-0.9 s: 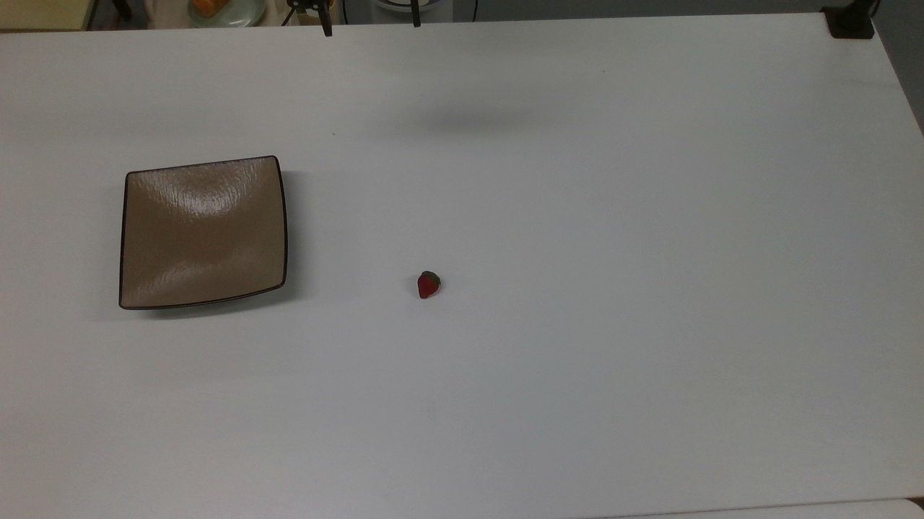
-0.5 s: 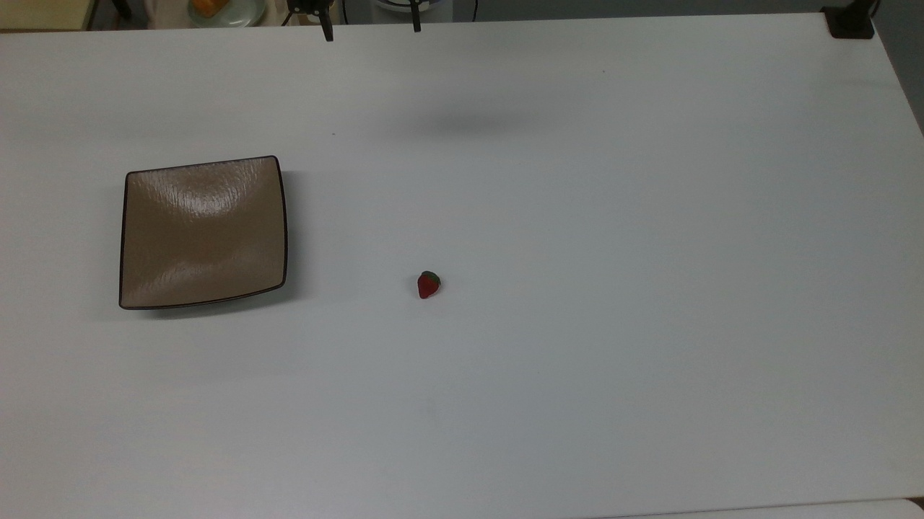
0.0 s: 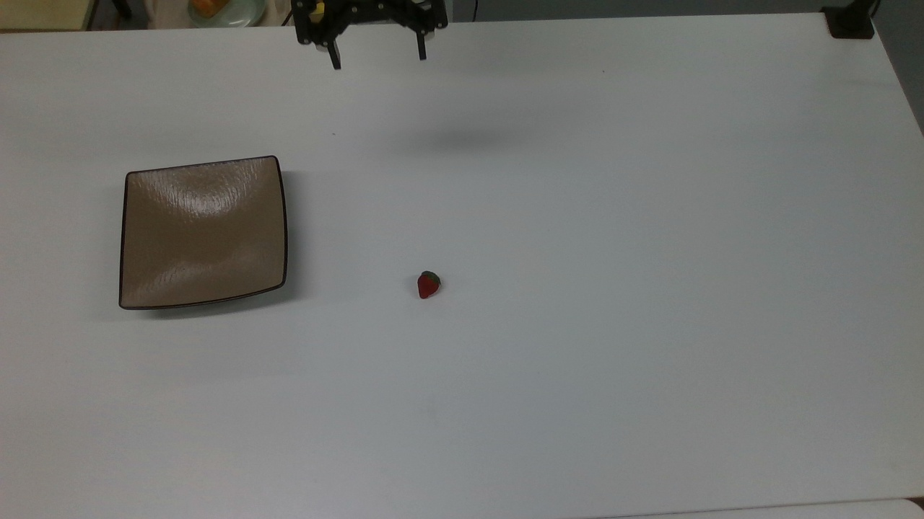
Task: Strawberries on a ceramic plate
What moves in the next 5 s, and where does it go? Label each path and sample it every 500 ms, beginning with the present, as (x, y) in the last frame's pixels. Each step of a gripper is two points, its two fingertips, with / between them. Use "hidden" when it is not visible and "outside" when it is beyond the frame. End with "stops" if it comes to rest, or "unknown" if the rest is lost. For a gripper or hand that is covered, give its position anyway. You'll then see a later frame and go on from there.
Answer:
red strawberry: (429, 284) (429, 284) (429, 284) (429, 284) (429, 284) (429, 284) (429, 284) (427, 283) (420, 277) (396, 204) (333, 139)
gripper: (340, 65)/(417, 57) (344, 123)/(419, 115) (351, 184)/(424, 176) (362, 224)/(431, 216) (378, 262)/(444, 253) (392, 284)/(455, 275) (396, 287)/(456, 277) (412, 288)/(440, 284) (414, 287)/(435, 284) (390, 207)/(415, 204) (318, 134)/(344, 131)

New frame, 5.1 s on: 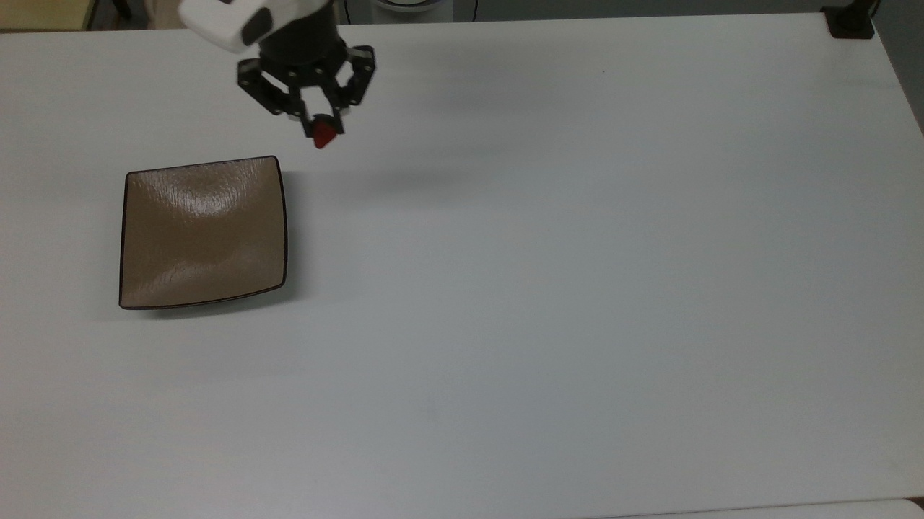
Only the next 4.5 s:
red strawberry: (323, 133) (224, 116) (190, 128) (189, 174) (215, 235) (226, 247) stops
gripper: (308, 130)/(334, 127) (216, 117)/(242, 112) (180, 131)/(203, 124) (178, 179)/(200, 171) (204, 236)/(226, 229) (196, 251)/(250, 237) (157, 148)/(233, 134) (203, 28)/(282, 15) (314, 22)/(394, 13) (348, 37)/(427, 28)

